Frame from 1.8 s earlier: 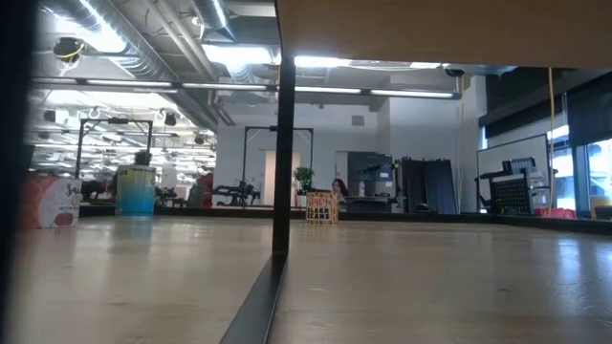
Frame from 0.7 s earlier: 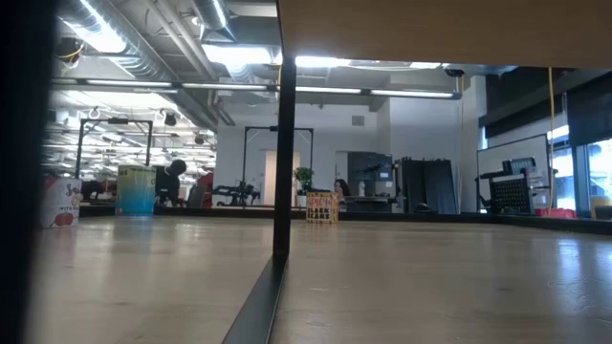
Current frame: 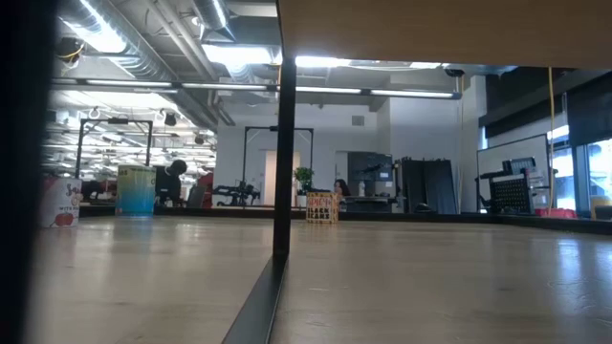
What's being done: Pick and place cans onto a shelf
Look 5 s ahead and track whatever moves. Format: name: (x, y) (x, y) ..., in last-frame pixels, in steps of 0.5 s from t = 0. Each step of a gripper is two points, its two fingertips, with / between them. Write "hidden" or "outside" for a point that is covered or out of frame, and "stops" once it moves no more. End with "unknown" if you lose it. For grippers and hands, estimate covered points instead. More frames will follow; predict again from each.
left gripper: outside outside outside outside outside outside outside outside (265, 37)/(270, 35) (271, 72)/(276, 71) (277, 107)/(282, 106)

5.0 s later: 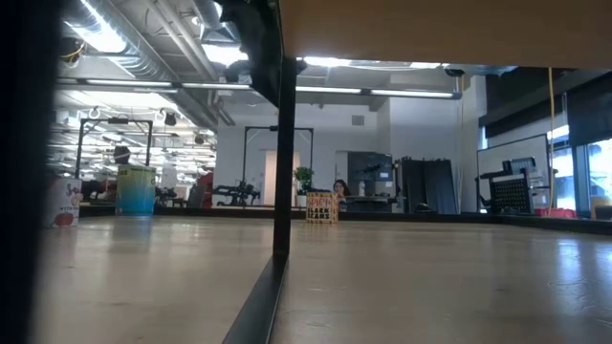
left gripper: (277, 107)/(282, 106) (289, 117)/(293, 115) (300, 126)/(305, 124) (306, 150)/(311, 148) (283, 170)/(288, 168) (284, 168)/(289, 166) (296, 178)/(300, 175) (286, 181)/(290, 179) (283, 161)/(288, 159) (310, 131)/(315, 128) (301, 139)/(305, 137)

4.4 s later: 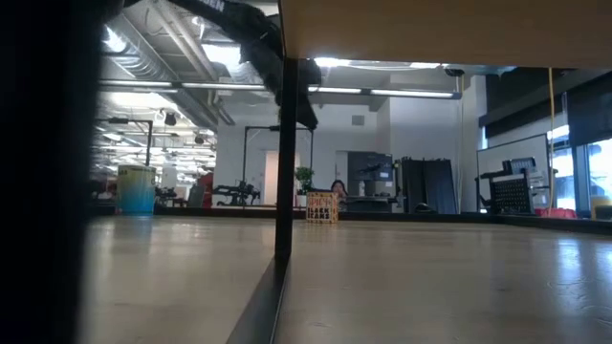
left gripper: (312, 129)/(317, 126) (303, 138)/(307, 135) (293, 146)/(298, 144) (284, 155)/(289, 153) (289, 166)/(294, 163) (294, 176)/(298, 174) (285, 183)/(289, 182) (276, 182)/(280, 180) (278, 180)/(282, 178) (277, 178)/(282, 178) (272, 180)/(278, 180)

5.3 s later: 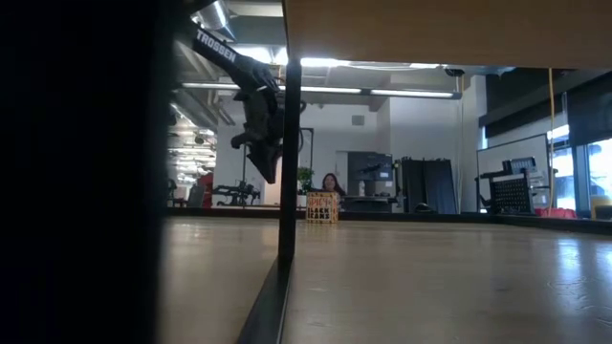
left gripper: (270, 183)/(274, 183) (262, 140)/(266, 138) (254, 96)/(258, 93) (239, 91)/(243, 89) (233, 99)/(237, 97) (234, 99)/(239, 97) stops
right gripper: outside outside (348, 82)/(354, 84) (334, 98)/(339, 100) (323, 125)/(328, 128) (336, 142)/(343, 144) (331, 154)/(338, 156) (316, 171)/(323, 173) (318, 187)/(326, 189) (315, 187)/(322, 189) (315, 187)/(320, 188)

